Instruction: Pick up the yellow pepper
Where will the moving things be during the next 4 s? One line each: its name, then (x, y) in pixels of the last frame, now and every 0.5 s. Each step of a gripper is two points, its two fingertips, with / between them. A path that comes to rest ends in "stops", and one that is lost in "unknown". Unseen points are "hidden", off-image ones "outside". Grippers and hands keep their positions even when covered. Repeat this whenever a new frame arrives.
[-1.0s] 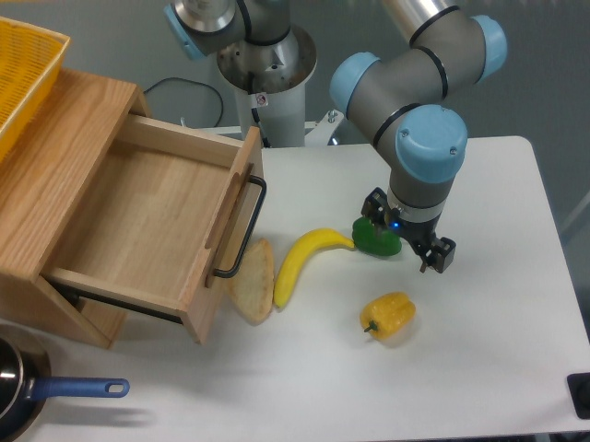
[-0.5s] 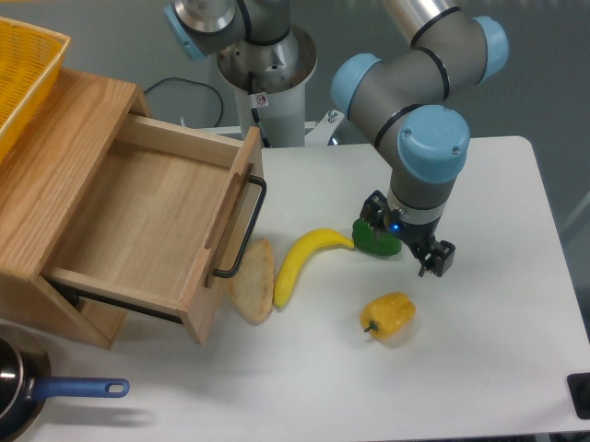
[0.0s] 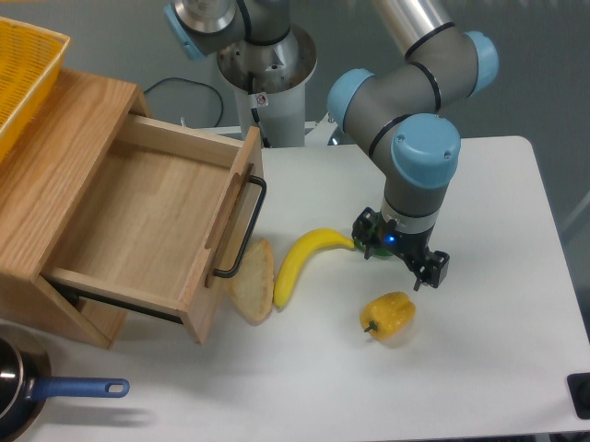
yellow bell pepper: (388, 315) (388, 315) (388, 315) (388, 315) (388, 315) (388, 315) (386, 315) (390, 309) (396, 301)
gripper: (417, 285)/(371, 257) (417, 291)/(371, 264) (430, 297)/(386, 269) (428, 307)/(388, 276) (415, 315)/(377, 283) (411, 324)/(373, 292) (398, 326)/(374, 305) (397, 321)/(379, 306) (418, 297)/(398, 282)

